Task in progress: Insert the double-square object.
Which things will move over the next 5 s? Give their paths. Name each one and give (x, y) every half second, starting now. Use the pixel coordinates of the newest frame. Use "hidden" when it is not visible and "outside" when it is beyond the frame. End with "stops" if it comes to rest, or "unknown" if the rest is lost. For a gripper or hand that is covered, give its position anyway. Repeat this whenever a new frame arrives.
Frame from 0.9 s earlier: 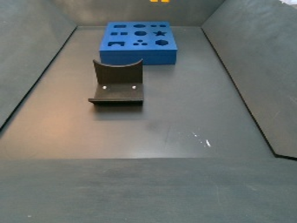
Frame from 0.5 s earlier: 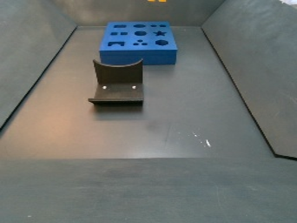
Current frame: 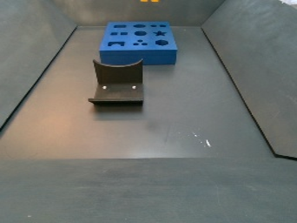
yellow double-square peg: (149, 1) (143, 1) (138, 6) (133, 6) (131, 7) (129, 9) (127, 10) (128, 13) (125, 14) (121, 15) (117, 15)

